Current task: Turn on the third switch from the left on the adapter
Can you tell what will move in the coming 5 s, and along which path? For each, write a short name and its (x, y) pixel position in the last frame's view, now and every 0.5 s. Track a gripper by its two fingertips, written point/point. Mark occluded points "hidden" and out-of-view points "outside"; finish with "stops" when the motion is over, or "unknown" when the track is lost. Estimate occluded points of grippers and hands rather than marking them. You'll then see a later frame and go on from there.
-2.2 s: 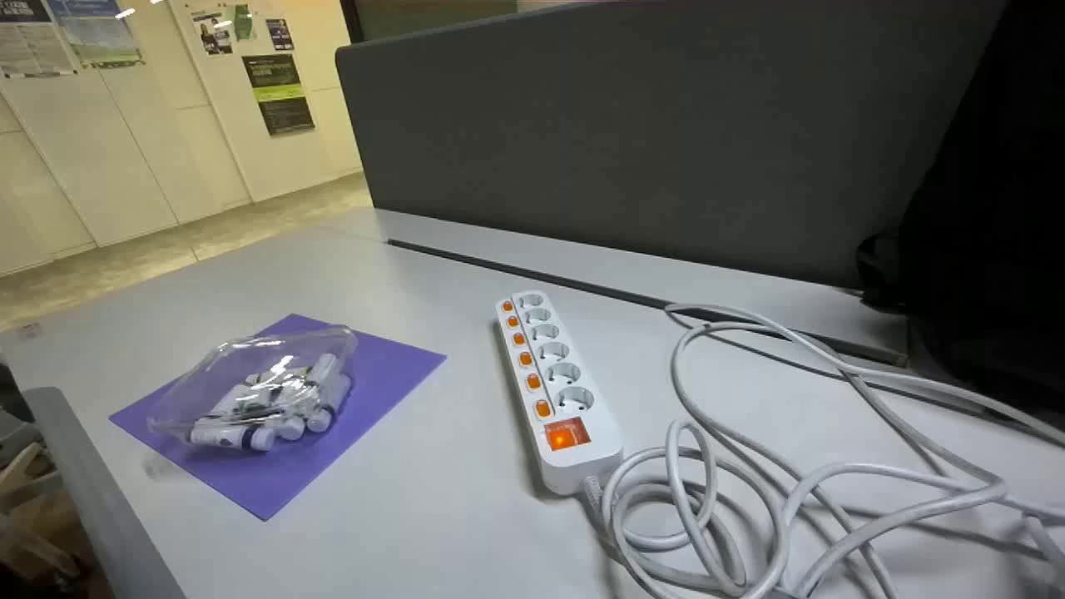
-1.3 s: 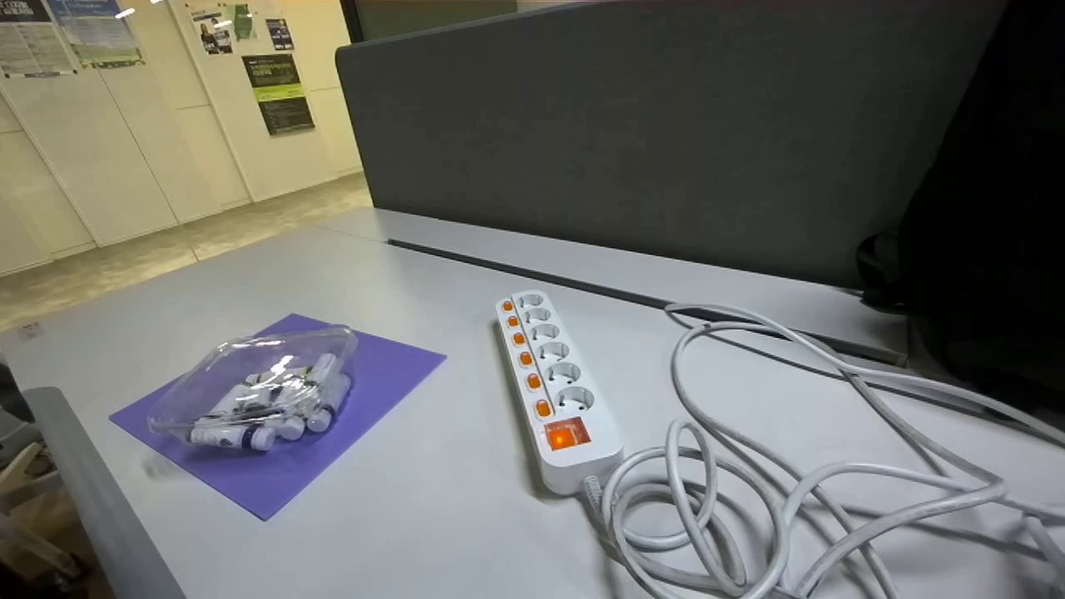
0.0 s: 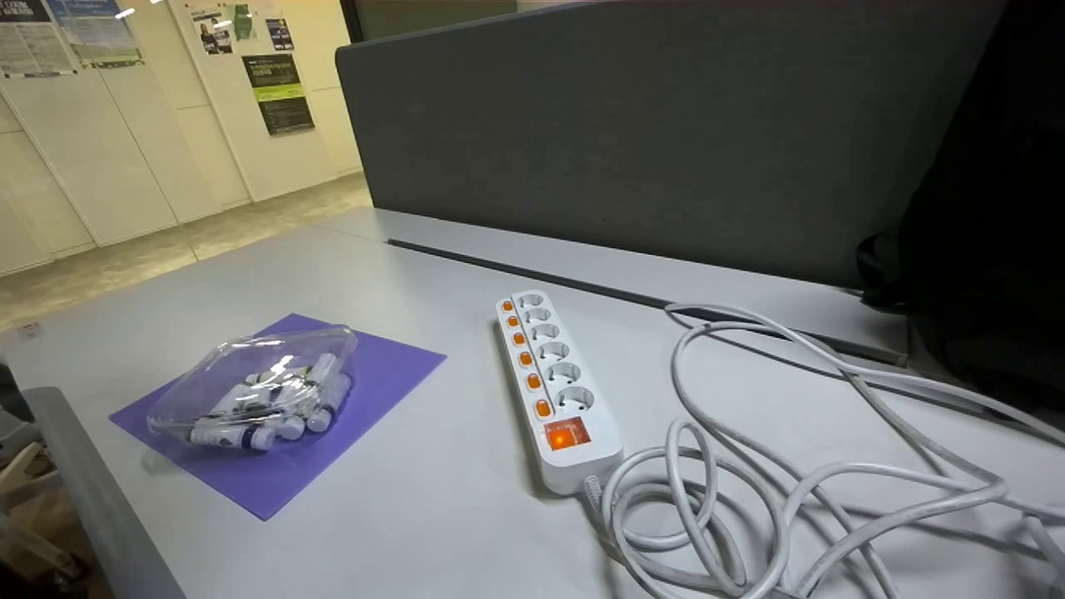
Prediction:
gripper: outside (422, 72)/(422, 72) (451, 100)/(450, 100) (486, 171)/(485, 171) (528, 237)/(528, 237) (538, 266)/(537, 266) (535, 297)/(534, 297) (530, 309)/(530, 309) (523, 325)/(522, 325) (519, 330)/(518, 330) (517, 331)/(516, 331)

